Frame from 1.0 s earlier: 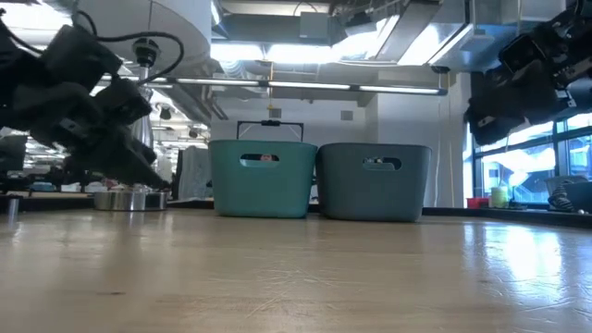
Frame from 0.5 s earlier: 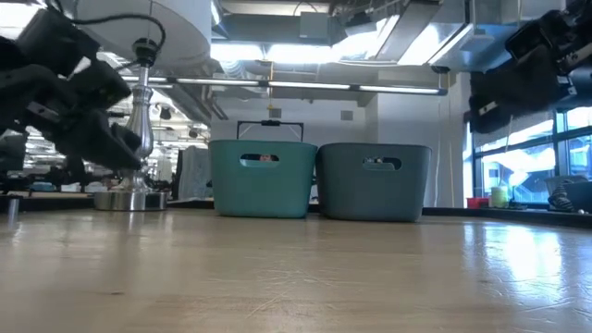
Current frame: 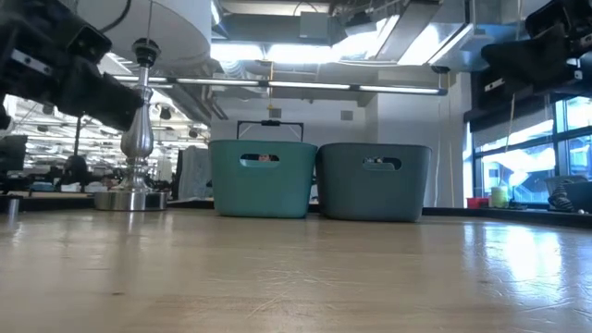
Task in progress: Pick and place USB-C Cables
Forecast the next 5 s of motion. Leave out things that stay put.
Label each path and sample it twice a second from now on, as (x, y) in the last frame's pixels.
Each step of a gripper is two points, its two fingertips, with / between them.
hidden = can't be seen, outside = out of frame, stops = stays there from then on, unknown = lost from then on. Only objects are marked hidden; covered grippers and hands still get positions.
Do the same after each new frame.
robot's left gripper: (140, 105)/(140, 105) (121, 109)/(121, 109) (133, 117)/(133, 117) (126, 114)/(126, 114) (128, 112)/(127, 112) (150, 64)/(150, 63) (150, 54)/(150, 53) (156, 60)/(156, 60) (154, 91)/(154, 91) (154, 103)/(153, 103) (154, 102)/(154, 102)
robot's right gripper: (485, 49)/(485, 49) (480, 74)/(480, 74) (477, 93)/(477, 93) (478, 92)/(475, 94) (475, 81)/(472, 84) (473, 75)/(469, 78) (473, 75)/(469, 78) (473, 75)/(469, 78) (474, 75)/(470, 77) (483, 69)/(478, 72) (483, 69)/(478, 72)

